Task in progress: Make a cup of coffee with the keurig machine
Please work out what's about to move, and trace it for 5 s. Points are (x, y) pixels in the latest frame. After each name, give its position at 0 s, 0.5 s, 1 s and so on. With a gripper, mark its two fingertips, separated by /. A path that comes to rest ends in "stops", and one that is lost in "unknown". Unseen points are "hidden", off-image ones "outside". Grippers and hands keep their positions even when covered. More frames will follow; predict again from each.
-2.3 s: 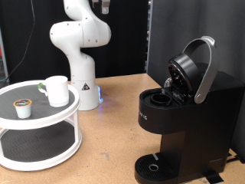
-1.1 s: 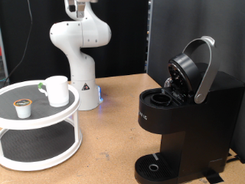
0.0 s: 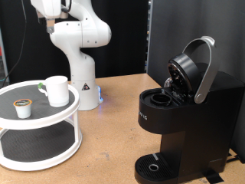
robot gripper: (51, 32)/(42, 24) (34, 41)/(28, 31) (20, 44)/(18, 34) (15, 47)/(15, 37) (17, 57)/(16, 46) (24, 76)/(23, 64) (24, 90)/(24, 77) (25, 102)/(24, 89) (25, 108)/(24, 96) (24, 112)/(24, 99) (24, 112)/(24, 100)

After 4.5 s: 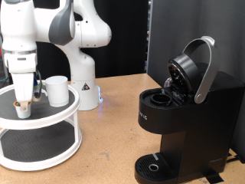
white coffee pod with orange rim: (23, 108) (23, 108) (23, 109) (23, 98) (22, 87) (37, 82) (56, 77) (72, 75) (96, 69) (110, 68) (124, 67)
robot gripper: (24, 112)/(24, 99) (24, 112)/(24, 100) (23, 109)/(23, 103) (23, 98)/(22, 92) (22, 86)/(22, 81) (36, 80)/(36, 75) (54, 76)/(53, 71) (69, 73)/(69, 68) (93, 66)/(91, 62) (110, 64)/(104, 62) (126, 62)/(118, 61)

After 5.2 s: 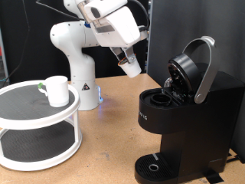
white coffee pod with orange rim: (130, 66) (135, 65) (139, 64) (144, 63) (150, 67) (155, 75) (158, 81) (158, 87) (159, 92) (159, 94) (160, 95)
robot gripper: (132, 62)/(123, 61) (137, 61)/(127, 60) (142, 60)/(132, 59) (146, 59)/(136, 58) (154, 64)/(142, 61) (159, 72)/(147, 68) (162, 80)/(150, 75) (163, 85)/(151, 80) (164, 91)/(152, 85) (165, 93)/(152, 86) (165, 95)/(153, 88)

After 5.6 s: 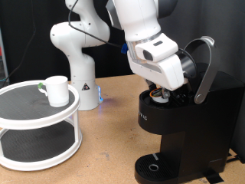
robot gripper: (167, 97)/(153, 89) (171, 104)/(150, 92) (171, 99)/(151, 89) (168, 82)/(148, 74) (158, 68)/(140, 62) (145, 45)/(131, 41) (144, 36)/(130, 33) (167, 37)/(149, 34) (196, 42)/(173, 38) (210, 44)/(190, 38) (211, 39)/(200, 36)

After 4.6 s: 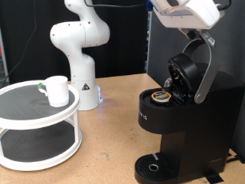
black Keurig lid with silver handle: (193, 71) (193, 71) (193, 71) (193, 71) (191, 70) (190, 70) (185, 72) (179, 76) (175, 80) (174, 82) (173, 84)
robot gripper: (212, 44)/(193, 38) (210, 38)/(201, 36) (213, 33)/(208, 34) (217, 37)/(212, 37) (214, 38)/(209, 38) (209, 38)/(204, 38) (197, 39)/(192, 40) (182, 44)/(176, 45) (168, 52)/(162, 53) (162, 56)/(157, 57) (157, 63)/(152, 63)

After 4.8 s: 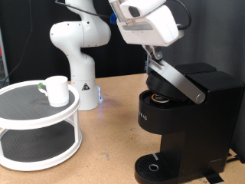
black Keurig lid with silver handle: (173, 83) (172, 86) (171, 89) (171, 90) (172, 90) (171, 91) stops
robot gripper: (160, 59)/(154, 59) (153, 69)/(147, 69) (146, 80)/(141, 80) (143, 86)/(138, 85) (143, 89)/(138, 88) (143, 86)/(138, 86) (140, 93)/(135, 93) (138, 95)/(134, 95) (132, 95)/(127, 95) (124, 95)/(120, 94) (122, 84)/(117, 84)

